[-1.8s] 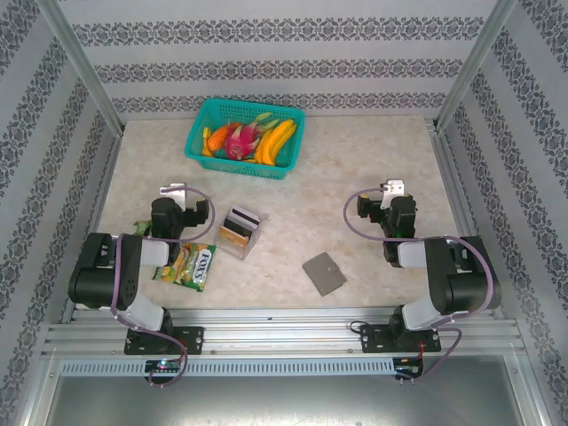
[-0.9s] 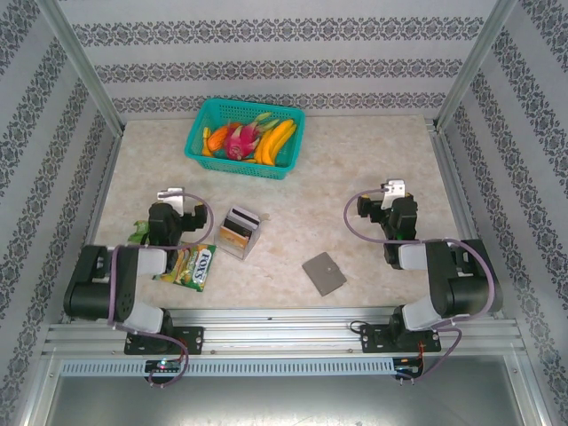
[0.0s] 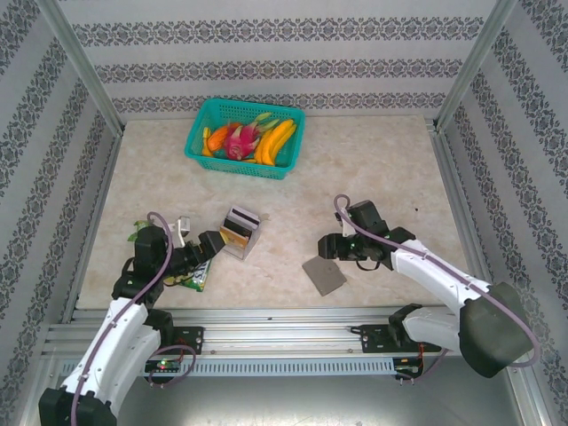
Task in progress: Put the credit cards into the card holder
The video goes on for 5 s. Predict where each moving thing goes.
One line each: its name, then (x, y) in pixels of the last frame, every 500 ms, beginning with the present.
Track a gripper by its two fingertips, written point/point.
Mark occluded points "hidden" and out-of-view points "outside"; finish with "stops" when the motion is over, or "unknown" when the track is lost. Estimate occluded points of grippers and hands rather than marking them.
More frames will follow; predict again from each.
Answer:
grey card holder wallet: (324, 273) (324, 273) (322, 276) (313, 274) (306, 272) (302, 270) (292, 266) (288, 264) stops
clear plastic stand with cards: (238, 233) (238, 233) (247, 216) (250, 209) stops
white credit card with black stripe: (244, 218) (244, 218) (252, 202) (255, 195) stops
robot's left gripper: (213, 251)/(228, 240) (230, 258)/(249, 245) (237, 236)/(257, 222) (242, 226)/(262, 213) (239, 238)/(257, 229) (256, 256)/(273, 250) (269, 259)/(281, 255) (270, 257)/(278, 254) (269, 261)/(279, 257) (278, 258)/(282, 257) (280, 255)/(283, 254)
robot's right gripper: (321, 249)/(336, 250) (317, 262)/(332, 262) (315, 265)/(327, 265) (297, 259)/(307, 262) (315, 249)/(324, 251) (309, 273)/(314, 274) (289, 267)/(292, 268) (298, 254)/(303, 255) (301, 263)/(304, 263) (298, 262)/(302, 262) (293, 260)/(300, 260)

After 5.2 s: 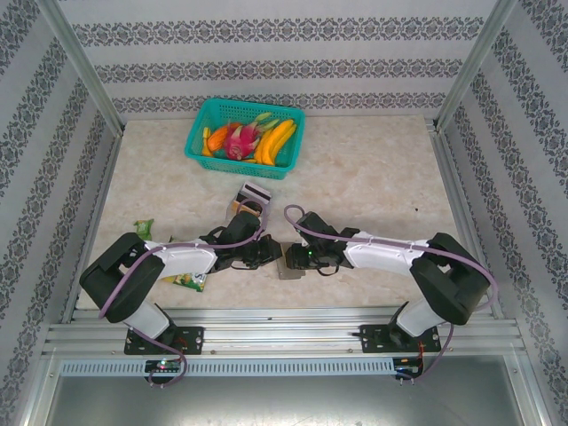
grey card holder wallet: (289, 261) (287, 260) (288, 258) (285, 258) (282, 257) (280, 256) (278, 255) (285, 255) (289, 255) stops
robot's left gripper: (280, 255)/(283, 254) (278, 255)/(280, 255) (280, 253)/(281, 252) (278, 255)/(280, 254) (278, 255)/(279, 254) (257, 250)/(274, 244) (254, 248)/(268, 243) (275, 243)/(281, 240) (299, 245)/(305, 243) (302, 248)/(305, 247) (301, 249)/(304, 248)
robot's right gripper: (290, 262)/(299, 262) (288, 260)/(300, 259) (299, 249)/(307, 249) (303, 251)/(312, 251) (301, 254)/(301, 254) (291, 238)/(291, 238) (289, 239)/(289, 239) (325, 248)/(327, 249) (325, 249)/(328, 250) (329, 236)/(333, 237) (312, 253)/(312, 253)

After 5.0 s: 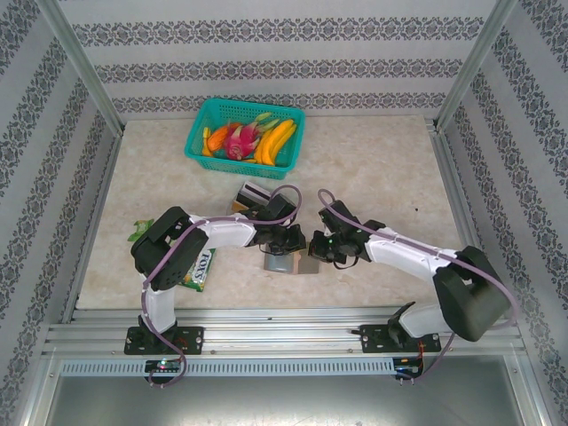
grey card holder wallet: (292, 256) (289, 256) (288, 256) (287, 256) (285, 256) (283, 256) (281, 255) (280, 255) (278, 255) stops
white credit card with black stripe: (257, 193) (257, 193) (257, 193) (257, 193) (257, 193) (257, 193) (257, 193) (258, 194) (262, 197) (264, 200) (265, 201)
robot's left gripper: (301, 249)/(304, 248) (294, 246)/(298, 245) (278, 256)/(282, 255) (276, 258)/(280, 256) (273, 253)/(279, 251) (268, 229)/(276, 226) (238, 220)/(249, 211) (237, 221)/(247, 213) (239, 222)/(245, 217) (243, 220)/(248, 217) (243, 221)/(248, 218)
robot's right gripper: (312, 253)/(312, 253) (308, 255)/(308, 255) (308, 254)/(308, 254) (308, 254)/(308, 254) (302, 243)/(305, 243) (294, 218)/(307, 218) (280, 204)/(291, 202) (278, 204)/(290, 201) (280, 203)/(293, 201) (279, 204)/(297, 200) (270, 202)/(288, 196)

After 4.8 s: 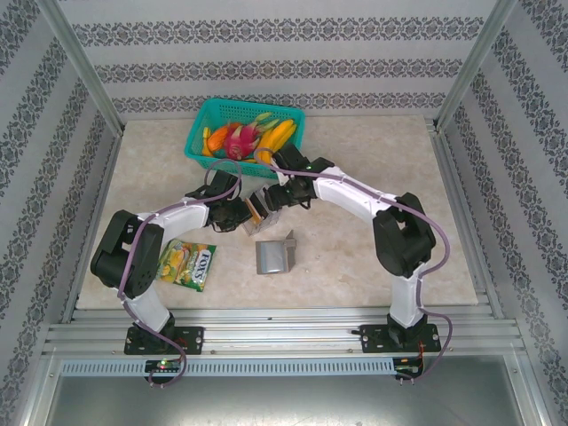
robot's right gripper: (273, 203)/(291, 198) (269, 201)/(288, 195) (273, 202)/(291, 194) (274, 200)/(293, 192) (274, 197)/(291, 189) (270, 200)/(287, 192) (272, 200)/(289, 192) (273, 198)/(289, 191) (275, 196)/(286, 191) (276, 194)/(282, 192) (275, 192)/(276, 192)

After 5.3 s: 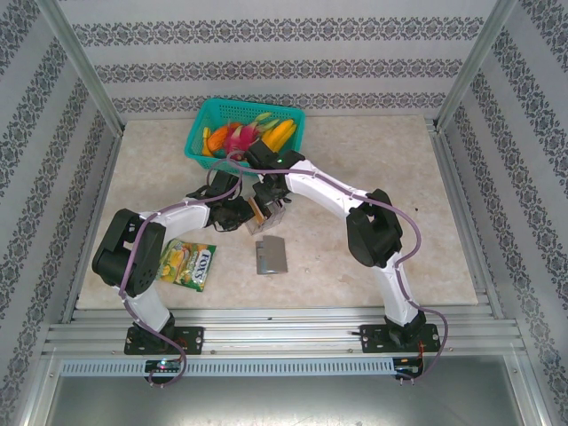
grey card holder wallet: (272, 255) (272, 255) (272, 255) (272, 255) (272, 255) (272, 255) (274, 254) (285, 251) (299, 249) stops
white credit card with black stripe: (267, 198) (265, 189) (270, 189) (279, 194) (275, 213) (254, 238) (251, 246) (272, 241) (305, 241) stops
robot's left gripper: (247, 220)/(251, 217) (247, 220)/(251, 217) (247, 222)/(253, 218) (243, 222)/(250, 218) (231, 240)/(236, 236) (211, 247)/(217, 242) (208, 249)/(215, 243) (221, 242)/(229, 236) (260, 241)/(271, 237) (272, 239)/(288, 233) (273, 238)/(290, 230)
robot's right gripper: (273, 194)/(273, 194) (273, 187)/(273, 187) (281, 183)/(281, 183) (297, 184)/(297, 184) (285, 212)/(285, 212) (247, 243)/(247, 243) (263, 242)/(263, 242) (287, 232)/(287, 232) (321, 243)/(321, 243) (314, 240)/(314, 240) (305, 236)/(305, 236)

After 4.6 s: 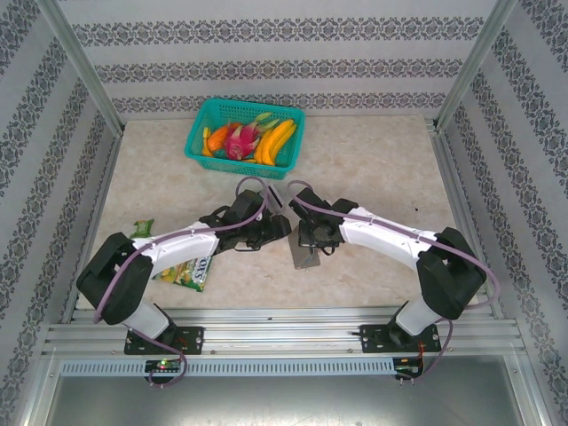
robot's left gripper: (272, 237)/(289, 231) (273, 237)/(291, 229) (277, 235)/(289, 228) (278, 236)/(288, 230) (275, 237)/(291, 229) (277, 237)/(290, 230) (278, 237)/(286, 233) (282, 236)/(283, 235) stops
robot's right gripper: (313, 239)/(313, 239) (303, 235)/(303, 235) (299, 235)/(299, 235) (300, 235)/(300, 235) (299, 236)/(299, 236) (300, 236)/(300, 236) (300, 236)/(300, 236) (304, 237)/(304, 237) (305, 243)/(305, 243) (304, 242)/(304, 242) (304, 238)/(304, 238)

